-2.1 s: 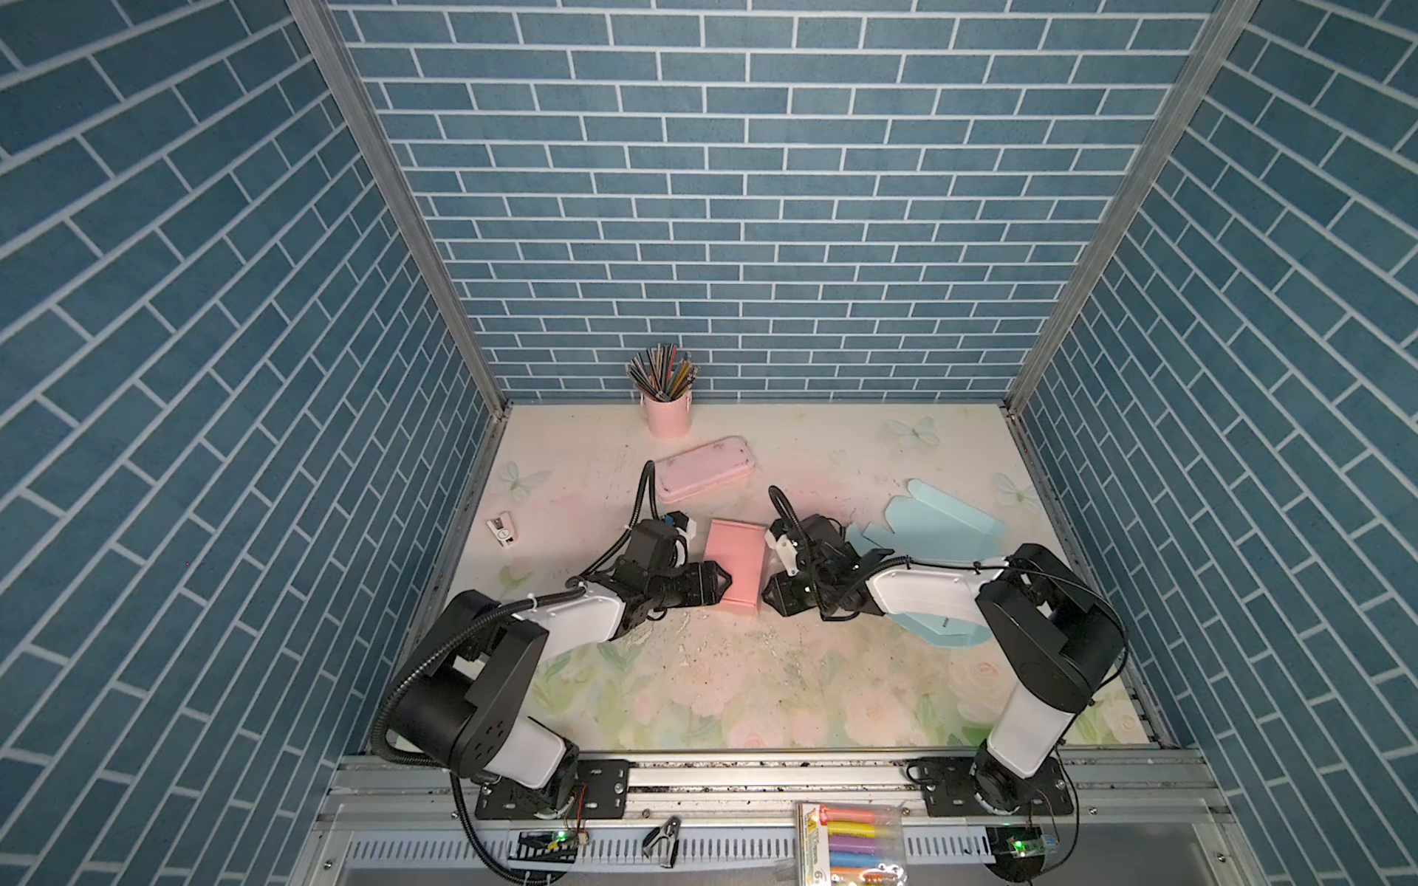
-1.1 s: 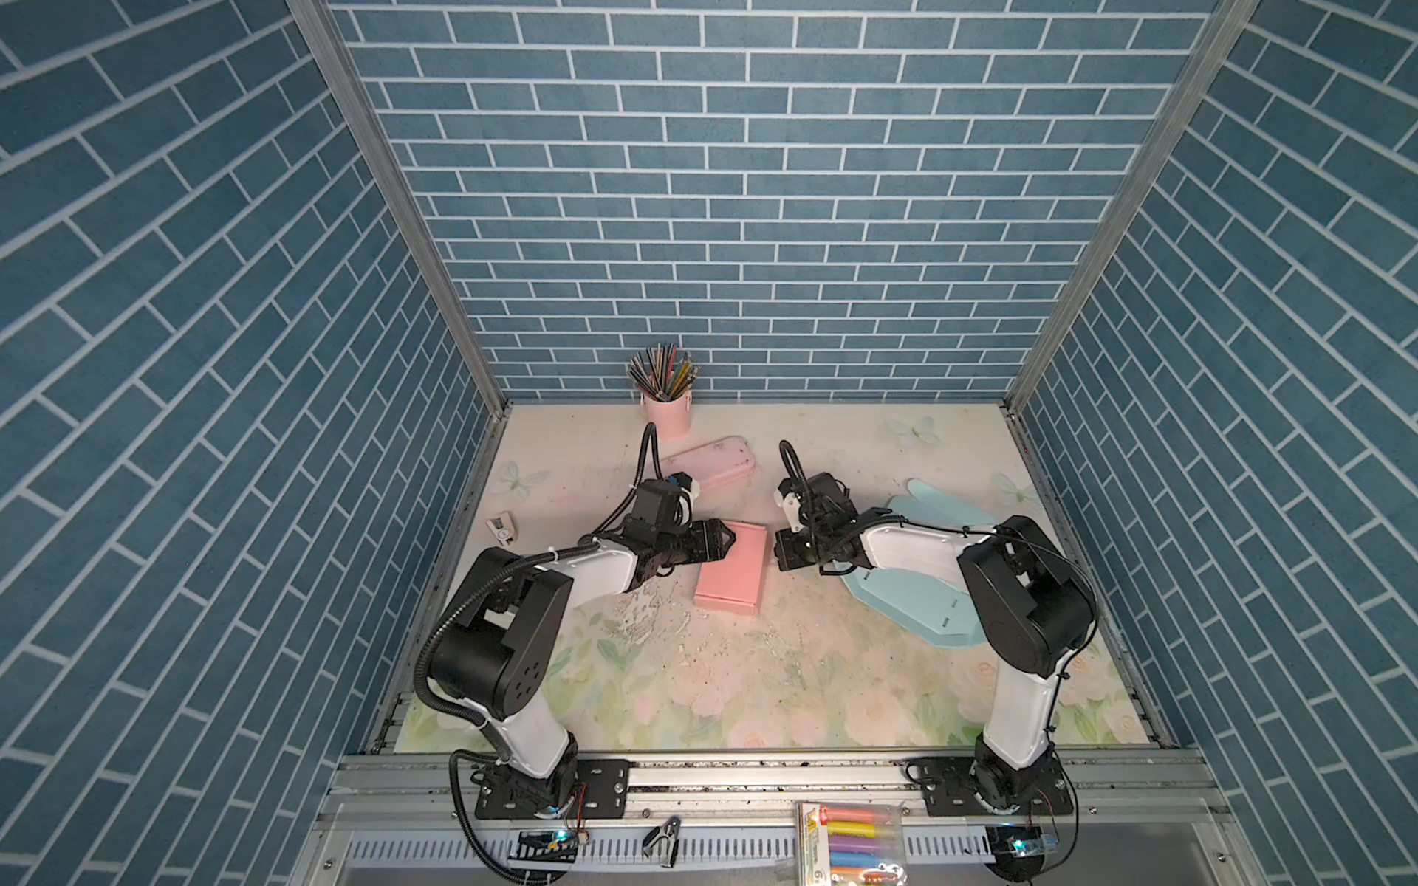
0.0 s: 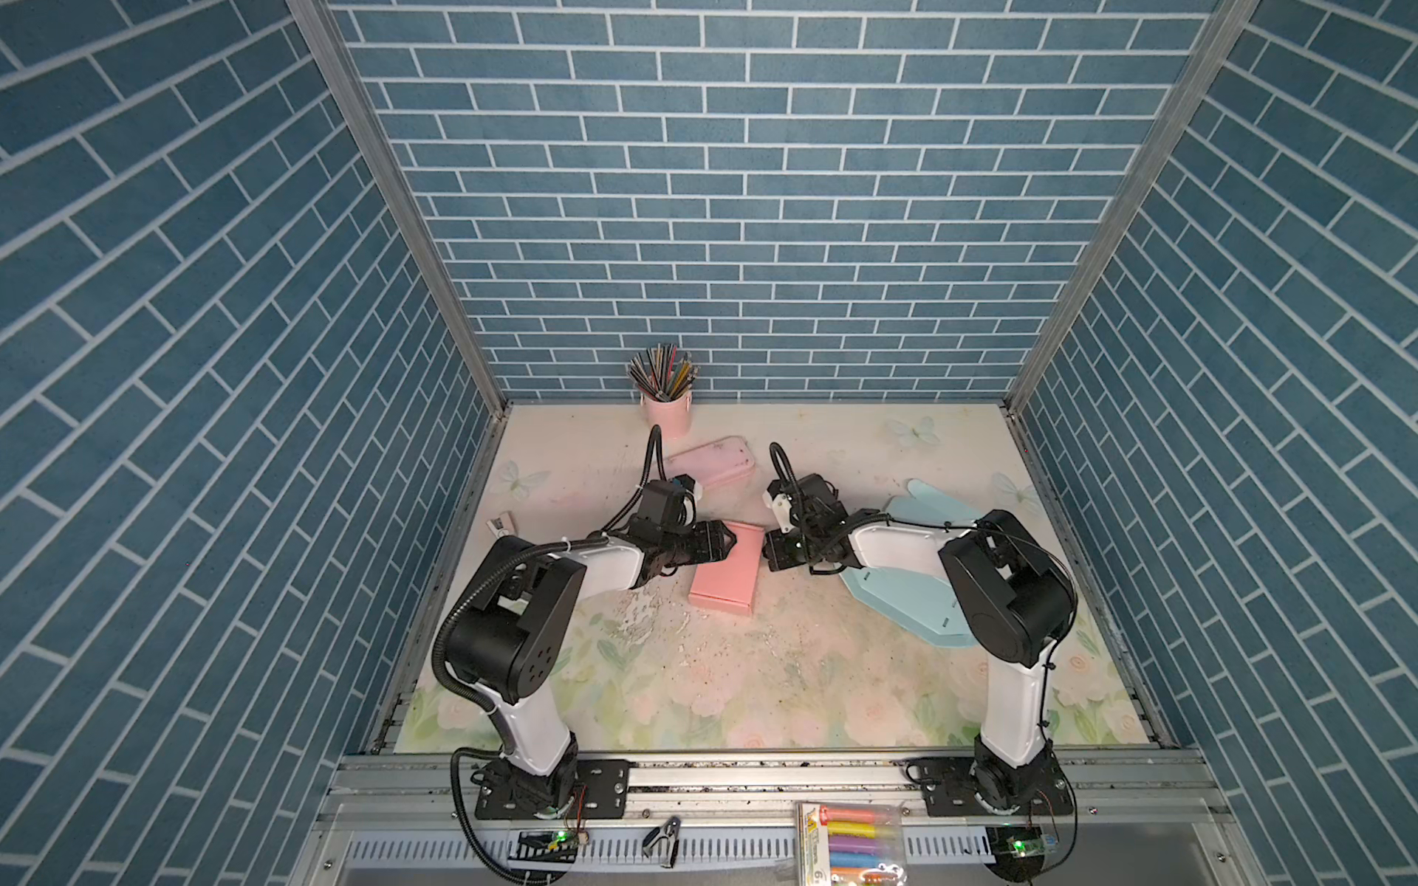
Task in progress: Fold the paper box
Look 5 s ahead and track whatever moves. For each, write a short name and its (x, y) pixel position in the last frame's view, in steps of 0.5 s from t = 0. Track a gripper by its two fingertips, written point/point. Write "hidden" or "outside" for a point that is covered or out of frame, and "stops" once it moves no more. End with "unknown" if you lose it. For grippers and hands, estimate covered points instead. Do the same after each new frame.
robot's left gripper: (708, 544)/(737, 539) (708, 550)/(741, 545) (692, 572)/(728, 569) (700, 594)/(737, 593) (707, 613)/(743, 611) (708, 613)/(744, 610) (689, 574)/(725, 568) (668, 583)/(708, 575) (681, 614)/(721, 606) (698, 608)/(736, 600) (702, 592)/(739, 583)
robot's right gripper: (762, 553)/(762, 553) (771, 561)/(772, 560) (774, 584)/(776, 583) (764, 608)/(766, 607) (764, 607)/(767, 606) (765, 611)/(768, 610) (754, 620)/(762, 616) (761, 546)/(787, 538) (748, 538)/(773, 532) (737, 531)/(762, 524) (748, 551)/(773, 544)

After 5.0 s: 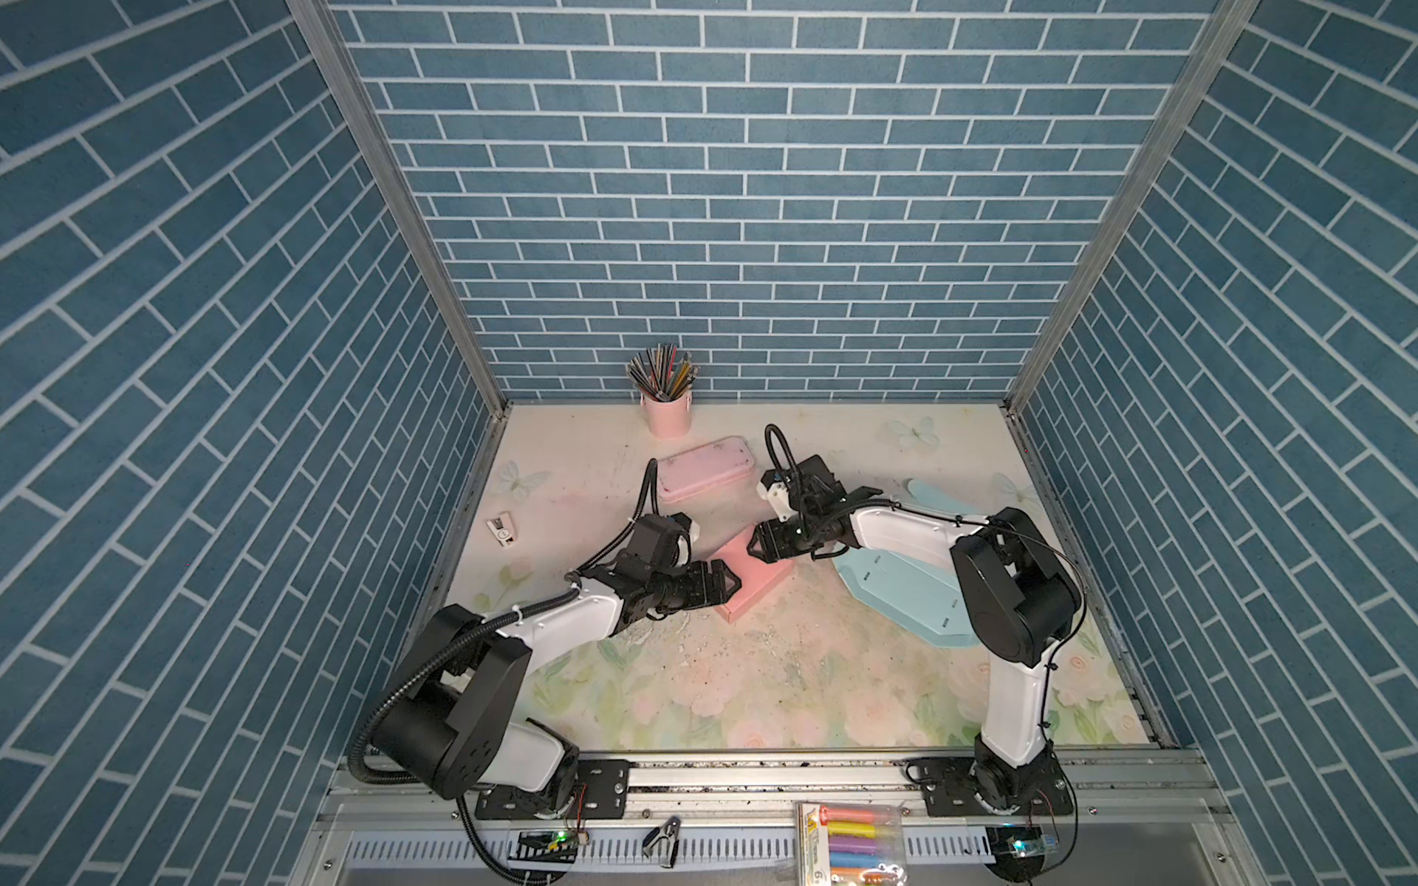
pink folded paper box: (749, 571) (750, 549) (751, 527) (755, 520) stops
robot's left gripper: (702, 592)/(739, 583) (697, 563)/(733, 554) (710, 509)/(745, 501) (715, 506)/(749, 498) (714, 504)/(748, 495) (691, 503)/(729, 495) (709, 506)/(751, 506) (709, 527)/(749, 527) stops
robot's right gripper: (748, 551)/(773, 544) (753, 547)/(777, 540) (765, 534)/(790, 530) (772, 514)/(795, 512) (771, 514)/(802, 512) (797, 499)/(835, 493) (825, 544)/(860, 535) (822, 578)/(853, 565) (838, 584)/(860, 575) (846, 586)/(858, 580) (859, 584)/(862, 583)

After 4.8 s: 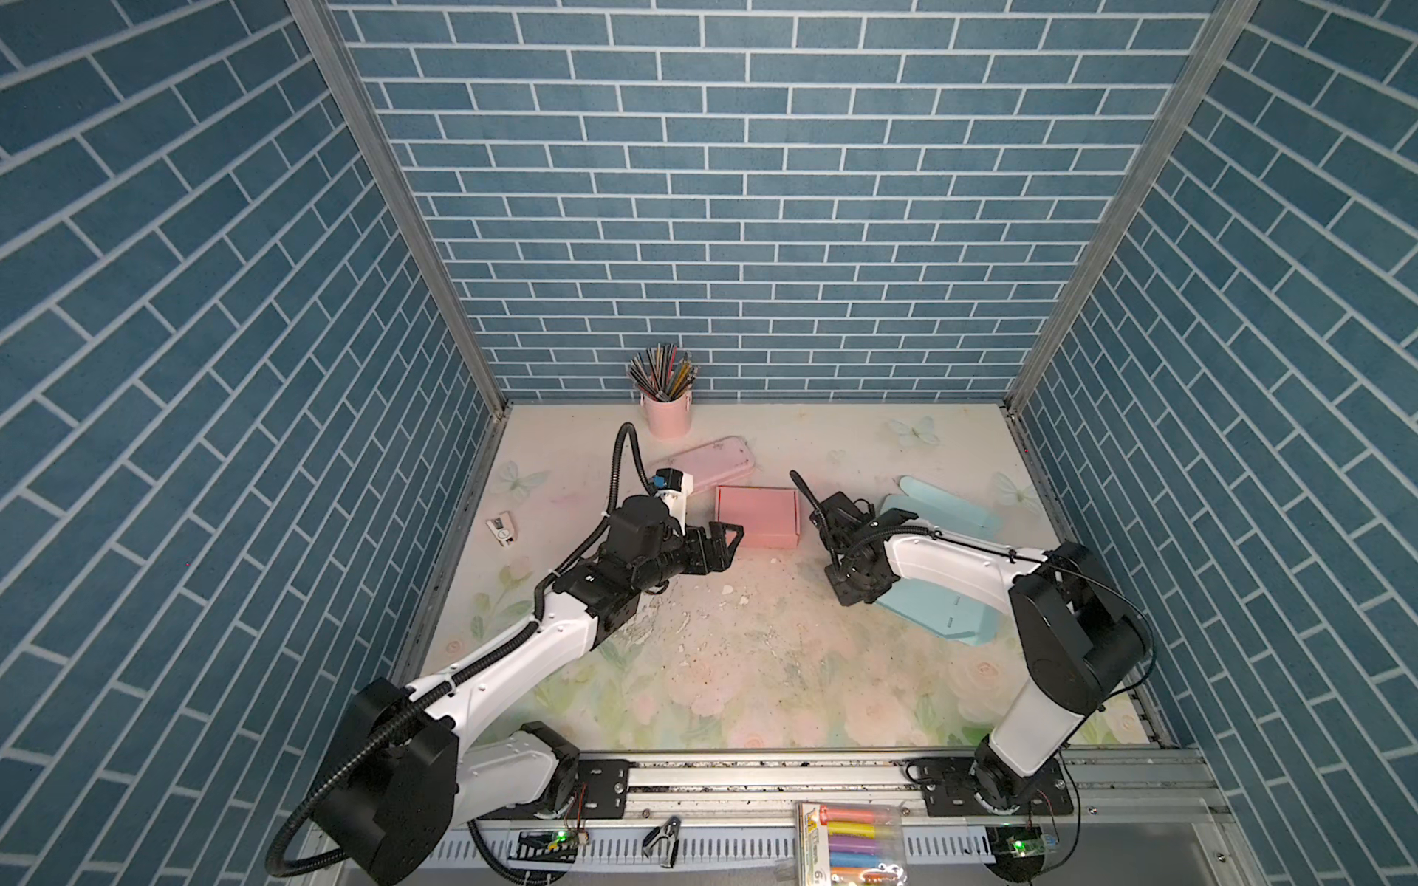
light blue flat paper box blank: (926, 560) (928, 552) (880, 560) (798, 577) (788, 615) (792, 629) (793, 629) (793, 629) (793, 629) (792, 630) (784, 639)
robot's left gripper: (702, 531)/(742, 531) (702, 531)/(742, 530) (682, 520)/(719, 513) (638, 505)/(671, 490) (620, 499)/(650, 482) (648, 509)/(681, 497) (688, 549)/(724, 544) (689, 548)/(724, 543) (689, 542)/(724, 537) stops
robot's right gripper: (854, 587)/(859, 585) (865, 569)/(867, 568) (838, 520)/(840, 519) (755, 541)/(757, 539) (726, 638)/(728, 632) (738, 666)/(745, 644) (793, 582)/(821, 574) (814, 552)/(840, 552) (806, 546)/(827, 544) (808, 551)/(830, 550) (799, 568)/(813, 566)

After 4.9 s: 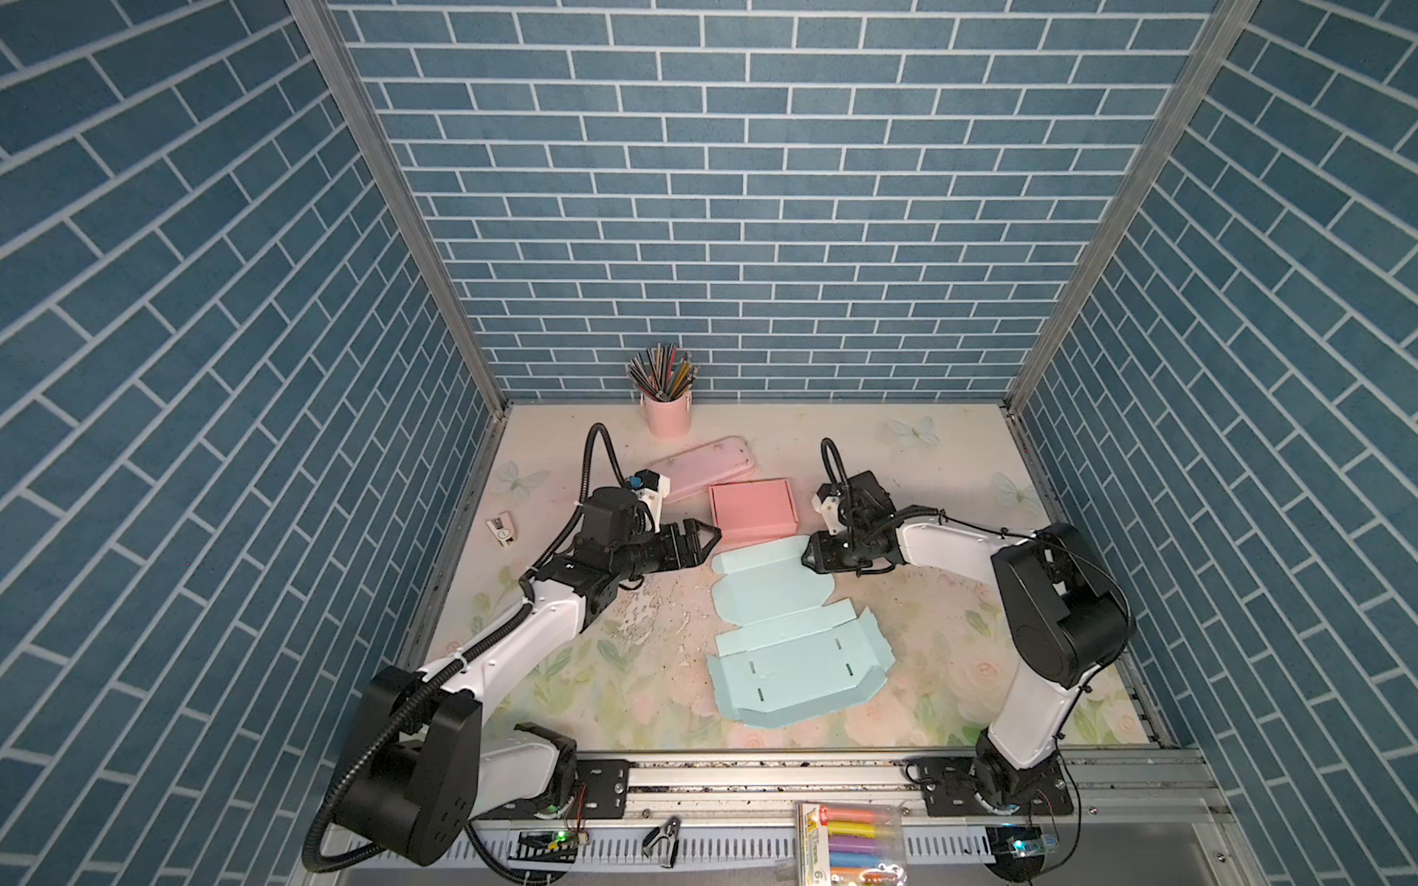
light blue flat paper box blank: (789, 633) (773, 651) (770, 652) (767, 653) (767, 653) (767, 653) (767, 653) (769, 653) (756, 645) stops
robot's left gripper: (684, 538)/(719, 533) (682, 539)/(717, 533) (655, 545)/(689, 534) (657, 536)/(691, 527) (665, 539)/(698, 532) (665, 538)/(699, 530) (659, 537)/(694, 528) (656, 534)/(691, 525) (655, 539)/(690, 529) (653, 552)/(688, 541) (654, 554)/(690, 543)
robot's right gripper: (802, 561)/(820, 560) (777, 578)/(790, 575) (739, 567)/(749, 562) (754, 564)/(785, 552) (801, 587)/(839, 578) (811, 596)/(835, 584) (814, 601)/(828, 591) (822, 599)/(826, 595) (789, 563)/(790, 561) (773, 555)/(779, 542) (810, 579)/(827, 560)

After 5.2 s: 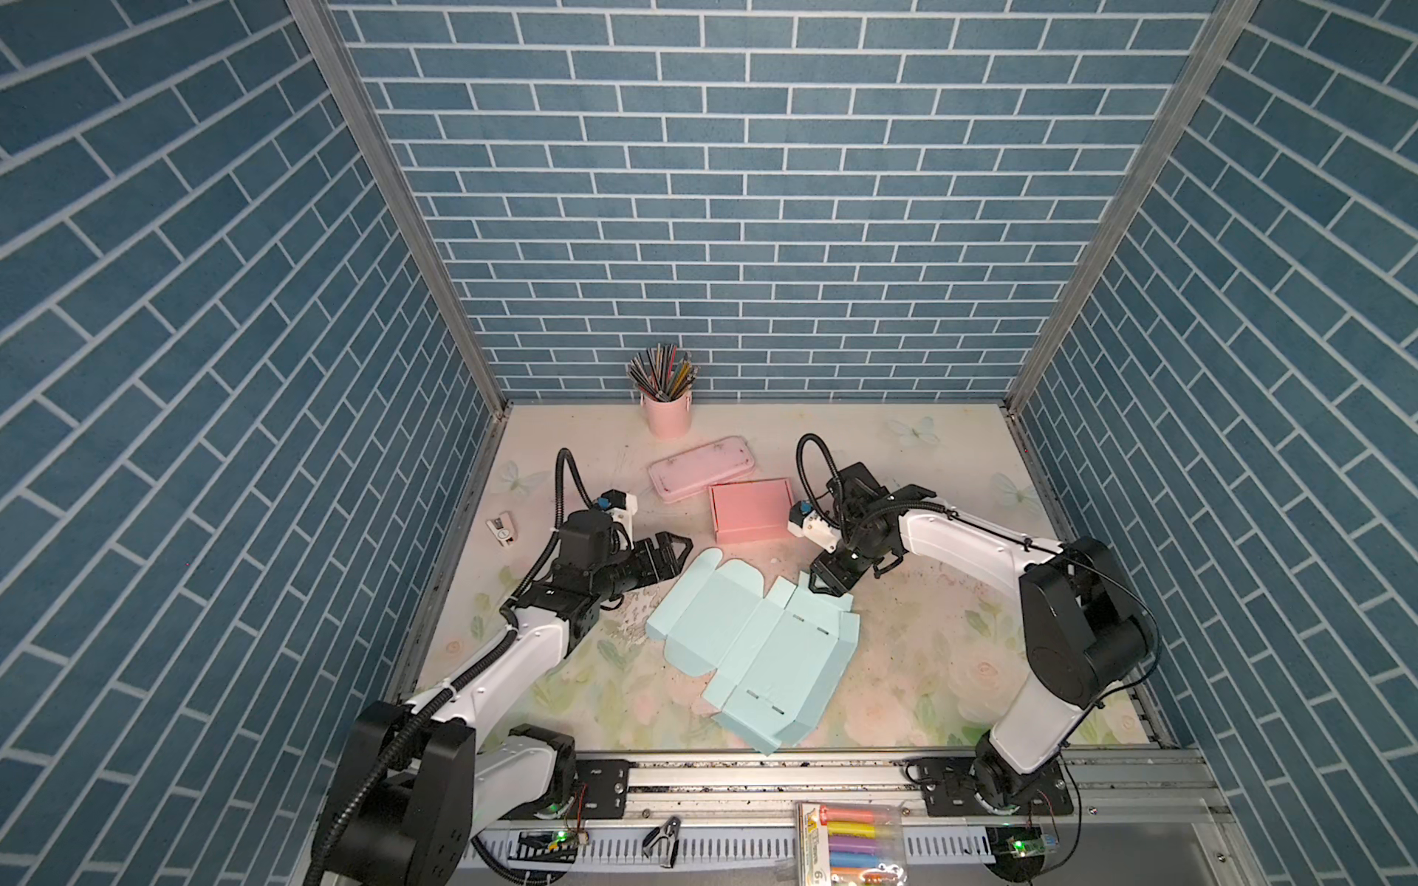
light blue flat paper box blank: (756, 645) (745, 638) (735, 632) (727, 628) (720, 627) (720, 627) (720, 627) (720, 627) (717, 632) (730, 632) (741, 631)
robot's right gripper: (812, 589)/(827, 573) (814, 593)/(817, 589) (795, 578)/(795, 577) (763, 559)/(764, 556) (761, 543)/(770, 519) (792, 576)/(812, 563) (802, 619)/(824, 616) (796, 625)/(817, 625) (793, 626)/(799, 626) (804, 607)/(805, 607) (814, 616)/(825, 614)

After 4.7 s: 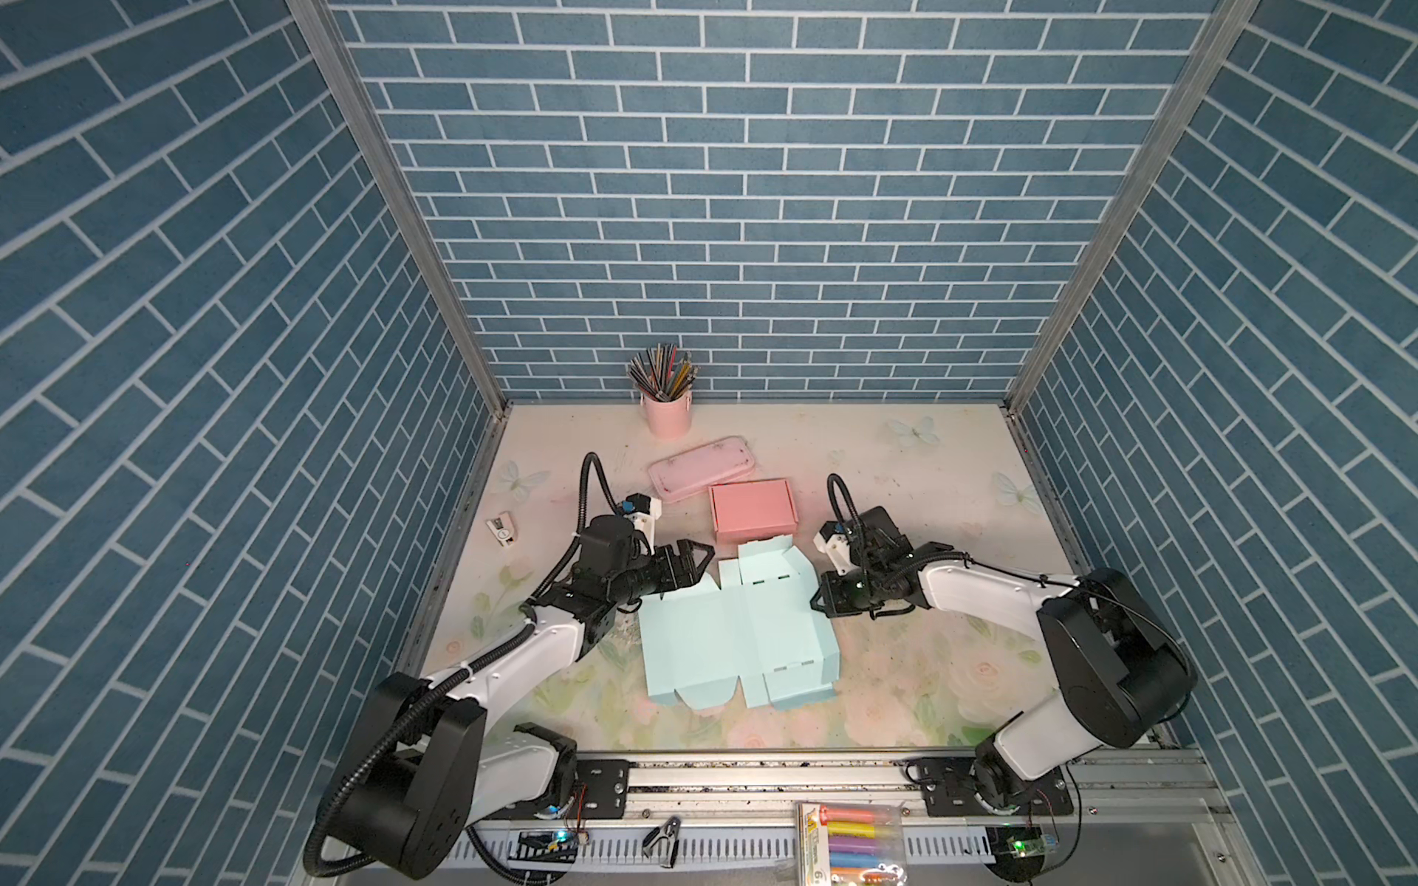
robot's left gripper: (678, 558)/(713, 551) (678, 559)/(713, 553) (734, 569)/(735, 569) (762, 555)/(762, 555) (781, 537)/(781, 537) (790, 564)/(790, 564) (780, 579)/(780, 579) (715, 580)/(715, 580) (712, 580)/(712, 580) (723, 581)/(723, 581) (710, 583)/(711, 583)

